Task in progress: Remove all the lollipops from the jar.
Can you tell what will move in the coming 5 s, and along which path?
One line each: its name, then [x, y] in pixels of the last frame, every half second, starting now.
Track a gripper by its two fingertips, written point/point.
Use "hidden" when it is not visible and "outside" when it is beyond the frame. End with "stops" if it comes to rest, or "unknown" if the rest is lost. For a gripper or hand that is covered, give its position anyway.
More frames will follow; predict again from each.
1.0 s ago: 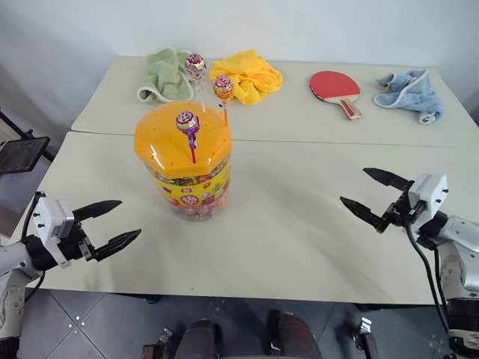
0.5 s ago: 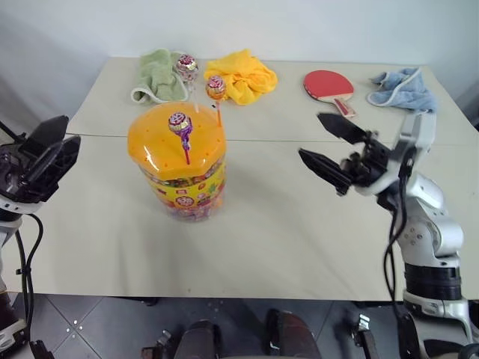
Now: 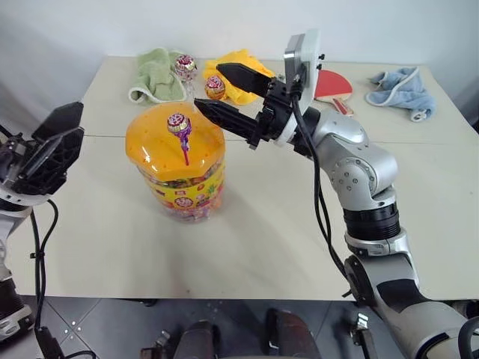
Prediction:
orange lollipop: [215, 95] [215, 95] [237, 70] [345, 146] [367, 214] [327, 206] hidden hidden hidden [327, 206] [328, 206]
purple lollipop: [180, 133] [180, 133] [173, 138] [173, 139] [173, 139] [175, 137] [181, 135] [164, 132] [264, 165] [364, 199] [403, 210]
pink lollipop with white stick: [186, 77] [185, 76] [189, 79] [185, 79] [189, 79] [191, 79] [197, 76] [184, 76] [184, 76] stops
left gripper: [82, 102]/[84, 129] [85, 106]/[85, 134] [79, 103]/[75, 132] [128, 123]/[122, 171] [129, 156]/[125, 208] [97, 141]/[96, 177] [96, 147]/[94, 182] [103, 138]/[100, 178] [132, 157]/[124, 205] [162, 175]/[149, 232] [144, 159]/[139, 207]
right gripper: [216, 67]/[194, 101] [218, 101]/[202, 118] [228, 76]/[225, 80] [341, 150]/[338, 153] [370, 213]/[361, 223] [254, 138]/[253, 177] [178, 136]/[159, 182] [169, 140]/[165, 148] [269, 171]/[263, 180] [369, 202]/[361, 212] [365, 166]/[352, 187]

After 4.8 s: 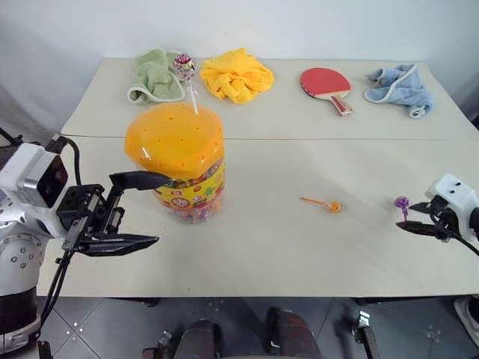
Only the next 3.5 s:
pink lollipop with white stick: [185, 76] [193, 76] [188, 76] [180, 76] [245, 121] [327, 179] [373, 206] [369, 194]
left gripper: [172, 180]/[159, 239] [102, 126]/[111, 161] [93, 117]/[106, 148] [100, 120]/[112, 152] [126, 134]/[129, 175] [161, 157]/[151, 208] [160, 165]/[152, 216] [121, 174]/[131, 210]
right gripper: [408, 208]/[395, 224] [301, 104]/[287, 131] [238, 83]/[225, 106] [185, 84]/[175, 96] [249, 125]/[244, 131] [336, 180]/[328, 186] [376, 195]/[366, 212] [332, 174]/[324, 211]

